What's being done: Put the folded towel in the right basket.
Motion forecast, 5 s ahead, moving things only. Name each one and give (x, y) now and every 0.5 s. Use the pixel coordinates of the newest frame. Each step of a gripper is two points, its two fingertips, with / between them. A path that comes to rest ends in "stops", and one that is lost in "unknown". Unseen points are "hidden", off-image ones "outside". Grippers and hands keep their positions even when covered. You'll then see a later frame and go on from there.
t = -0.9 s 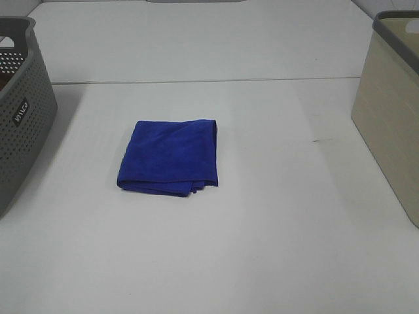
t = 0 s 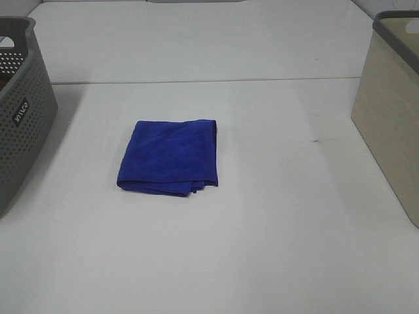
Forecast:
black robot gripper: outside outside outside outside outside outside outside outside (206, 115)/(255, 134) (197, 122)/(244, 141) (185, 132)/(229, 151)

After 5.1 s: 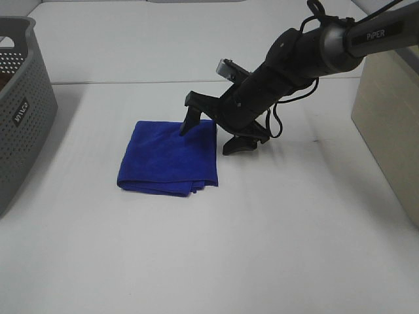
folded blue towel: (170, 157) (156, 157) (159, 137) (218, 56) hidden hidden hidden hidden hidden hidden hidden
black robot gripper: (181, 135)/(225, 154) (170, 133)/(191, 145) (173, 109)/(175, 114) (225, 16)/(227, 20) outside outside outside (379, 22)/(418, 29) outside outside outside

